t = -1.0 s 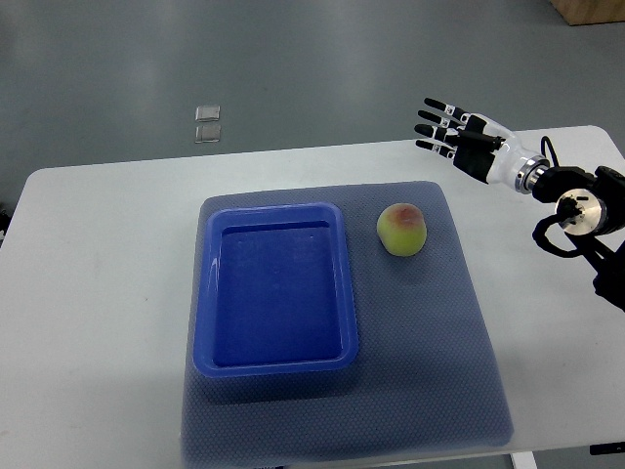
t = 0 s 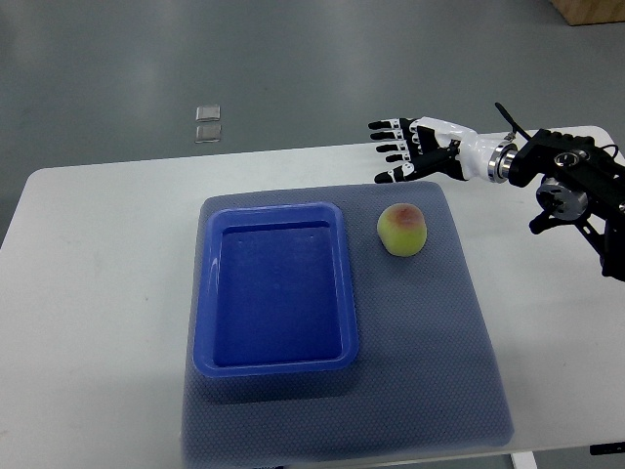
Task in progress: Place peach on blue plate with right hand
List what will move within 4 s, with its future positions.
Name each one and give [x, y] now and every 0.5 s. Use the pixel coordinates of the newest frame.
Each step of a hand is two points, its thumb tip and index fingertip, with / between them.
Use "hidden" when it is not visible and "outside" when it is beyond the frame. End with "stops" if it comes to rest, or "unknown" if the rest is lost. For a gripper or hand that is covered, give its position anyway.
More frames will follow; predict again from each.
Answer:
yellow-red peach: [401, 230] [401, 230] [401, 230] [400, 226] [380, 215] [295, 246] [271, 272] [272, 278] [272, 278]
white and black robot hand: [376, 180]/[384, 158] [390, 216]/[374, 182] [405, 251]/[365, 206] [403, 256]/[362, 217] [381, 244]/[351, 215] [304, 275]/[265, 252] [281, 295]/[238, 268] [280, 263]/[240, 214] [340, 203]/[334, 195]

